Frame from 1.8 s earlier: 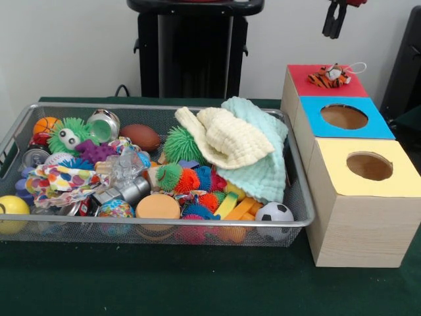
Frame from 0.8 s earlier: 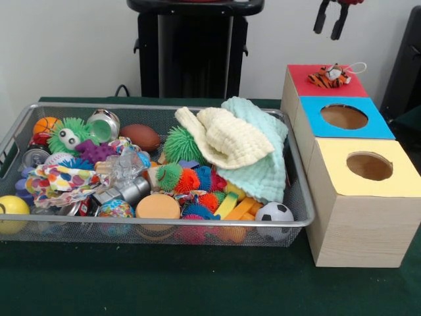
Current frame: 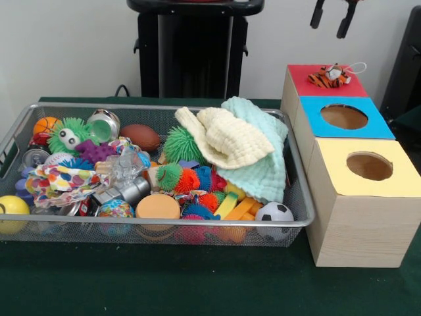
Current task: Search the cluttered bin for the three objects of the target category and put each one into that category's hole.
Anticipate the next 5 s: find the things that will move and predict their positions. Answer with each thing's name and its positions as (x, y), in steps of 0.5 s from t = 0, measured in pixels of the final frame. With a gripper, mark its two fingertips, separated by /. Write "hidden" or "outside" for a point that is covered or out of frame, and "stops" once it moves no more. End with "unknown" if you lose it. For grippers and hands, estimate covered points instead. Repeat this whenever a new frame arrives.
gripper: (331, 33)/(312, 26) (333, 31)/(315, 25) (319, 34)/(319, 34) (311, 58)/(311, 58) (315, 71)/(315, 71) (318, 70)/(318, 70) (311, 84)/(311, 84) (311, 85)/(311, 85) (311, 85)/(311, 85) (316, 82)/(316, 82) (315, 77)/(315, 77)

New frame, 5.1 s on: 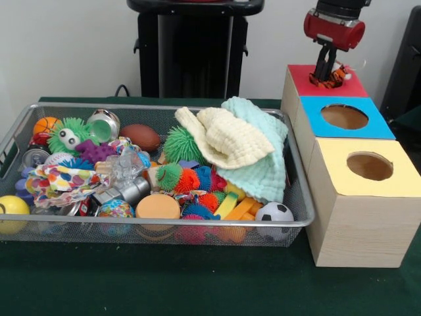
plush tiger toy: (330, 76) (330, 74) (331, 75) (334, 76) (335, 75) (335, 69) (331, 75) (331, 75) (331, 75) (331, 76) (329, 79)
gripper: (315, 76)/(315, 76) (318, 69)/(318, 69) (317, 70)/(317, 70) (310, 92)/(310, 92) (308, 93)/(308, 93) (312, 71)/(312, 71) (314, 50)/(314, 50) (315, 46)/(315, 46) (319, 48)/(319, 48) (329, 57)/(329, 57) (330, 70)/(330, 70)

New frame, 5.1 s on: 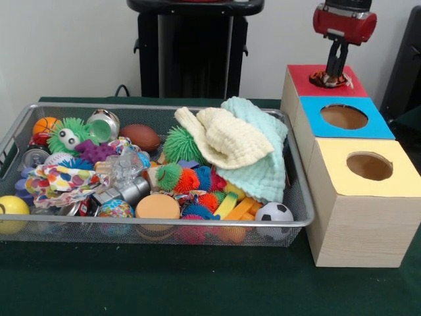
gripper: (325, 74)/(325, 74) (311, 81)/(311, 81) (312, 79)/(312, 79) (314, 57)/(314, 57) (290, 42)/(290, 42) (214, 52)/(214, 52) (155, 68)/(155, 68) (135, 81)/(132, 79) (124, 94)/(105, 88) (98, 113)/(80, 107) (76, 151)/(58, 145)

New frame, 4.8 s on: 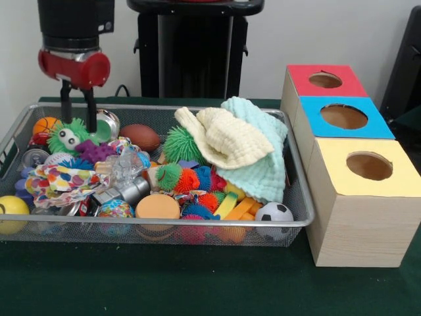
polka-dot cloth: (63, 185) (63, 185) (58, 186) (52, 185) (52, 176) (63, 163) (55, 181) (51, 189) stops
green spiky toy with eyes: (72, 138) (72, 138) (73, 138) (74, 137) (74, 137) (75, 136) (73, 137) (80, 145) (83, 150) stops
purple knobbly toy: (96, 153) (96, 153) (96, 153) (96, 153) (97, 153) (101, 153) (103, 154) (118, 153) (121, 156) (118, 155) (117, 155)
crushed clear plastic bottle: (128, 166) (128, 166) (128, 166) (128, 166) (128, 166) (130, 166) (132, 167) (162, 149) (150, 141) (149, 154) (150, 157)
gripper: (90, 126)/(71, 120) (70, 162)/(53, 156) (61, 182)/(44, 175) (50, 182)/(33, 175) (53, 182)/(36, 176) (71, 174)/(52, 168) (94, 161)/(75, 156) (158, 143)/(142, 137) (172, 121)/(158, 114) (171, 92)/(158, 85) (154, 78)/(142, 72)

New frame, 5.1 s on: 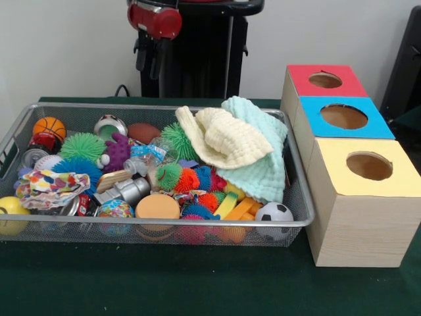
crushed clear plastic bottle: (150, 157) (150, 157) (150, 157) (150, 157) (150, 157) (148, 157) (146, 159) (145, 162) stops
green and silver can: (110, 130) (110, 130) (110, 130) (110, 130) (110, 130) (110, 130) (109, 129) (107, 128) (100, 125) (94, 124) (94, 124)
green spiky puffer ball: (182, 143) (182, 143) (182, 143) (182, 144) (182, 141) (178, 140) (171, 141) (159, 139) (137, 126) (122, 116) (105, 106)
cream cloth: (226, 137) (226, 137) (226, 137) (226, 137) (223, 141) (218, 143) (214, 144) (206, 140) (184, 130) (167, 124) (153, 120)
gripper: (150, 76)/(138, 70) (152, 96)/(139, 90) (162, 120)/(147, 115) (178, 135)/(164, 129) (195, 140)/(182, 132) (189, 142)/(176, 134) (175, 148)/(174, 147) (164, 134)/(164, 134) (131, 114)/(131, 114) (123, 102)/(122, 102) (110, 94)/(109, 94)

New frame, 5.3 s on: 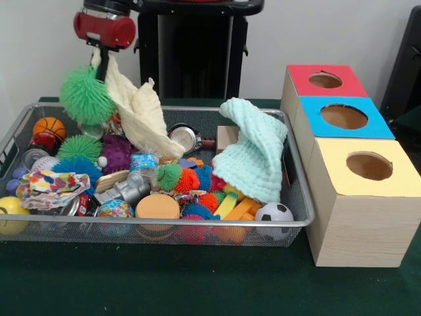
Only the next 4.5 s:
green spiky puffer ball: (87, 96) (56, 75) (34, 54) (37, 37) (98, 63) (173, 117) (176, 138) (170, 137) stops
cream cloth: (137, 115) (114, 101) (96, 91) (93, 84) (126, 96) (174, 125) (184, 135) (185, 139) stops
gripper: (92, 85)/(92, 85) (58, 67)/(58, 66) (40, 43)/(40, 43) (37, 21)/(37, 21) (107, 47)/(107, 47) (192, 114)/(191, 114) (183, 128)/(176, 126) (159, 115)/(142, 108) (168, 90)/(151, 83) (199, 93)/(182, 87)

